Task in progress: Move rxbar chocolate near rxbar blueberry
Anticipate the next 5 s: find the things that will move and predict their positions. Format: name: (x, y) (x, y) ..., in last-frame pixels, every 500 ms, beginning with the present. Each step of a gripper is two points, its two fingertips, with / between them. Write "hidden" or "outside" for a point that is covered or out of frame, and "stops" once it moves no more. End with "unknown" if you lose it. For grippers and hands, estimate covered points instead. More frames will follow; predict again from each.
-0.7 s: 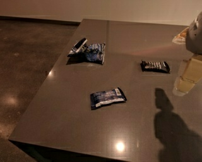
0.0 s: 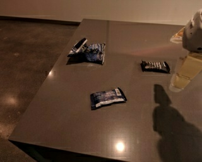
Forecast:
black chocolate rxbar: (155, 67) (155, 67) (155, 67) (155, 67) (155, 67) (155, 67) (155, 67) (155, 67) (155, 67) (155, 70) (152, 75)
robot gripper: (174, 90)/(171, 40) (168, 85)/(167, 41) (163, 80)/(163, 43) (157, 77)/(158, 45) (155, 77)/(156, 48) (154, 78)/(154, 52) (153, 76)/(153, 56) (152, 73)/(151, 61) (152, 72)/(151, 63) (152, 75)/(150, 65) (150, 80)/(146, 69)

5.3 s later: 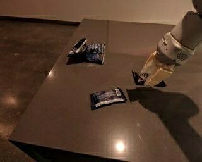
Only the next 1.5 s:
black chocolate rxbar: (148, 79) (141, 86) (133, 92) (127, 100)
robot gripper: (146, 85)/(141, 73) (140, 92)/(134, 80) (133, 98)/(127, 84) (135, 108)/(123, 80)

